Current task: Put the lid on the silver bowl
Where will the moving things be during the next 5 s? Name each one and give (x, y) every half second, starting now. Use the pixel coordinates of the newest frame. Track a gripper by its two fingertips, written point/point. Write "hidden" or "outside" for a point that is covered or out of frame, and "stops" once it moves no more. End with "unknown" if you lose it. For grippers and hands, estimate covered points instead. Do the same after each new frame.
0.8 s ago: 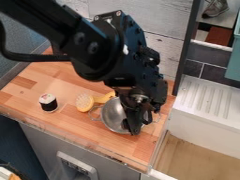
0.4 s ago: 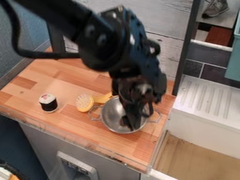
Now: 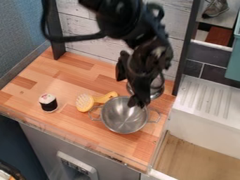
round silver lid with knob: (145, 87) (145, 87) (145, 87) (145, 87) (145, 87) (146, 87) (145, 87) (140, 86) (134, 71) (132, 84) (130, 97)
black robot gripper: (119, 80)/(130, 105) (124, 67)/(140, 86) (128, 71)/(144, 86) (132, 80)/(145, 91) (138, 87)/(146, 93) (142, 87)/(148, 92) (144, 86)/(149, 91) (137, 83)/(143, 89) (131, 68)/(137, 74) (129, 81)/(135, 88) (126, 93)/(133, 101)

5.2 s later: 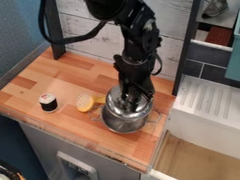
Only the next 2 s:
round silver lid with knob: (129, 102) (124, 109) (124, 113) (124, 117) (122, 116)
black robot gripper: (125, 98)/(132, 106) (120, 105)/(127, 112) (120, 109)/(127, 116) (118, 109)/(129, 119) (115, 98)/(131, 112)

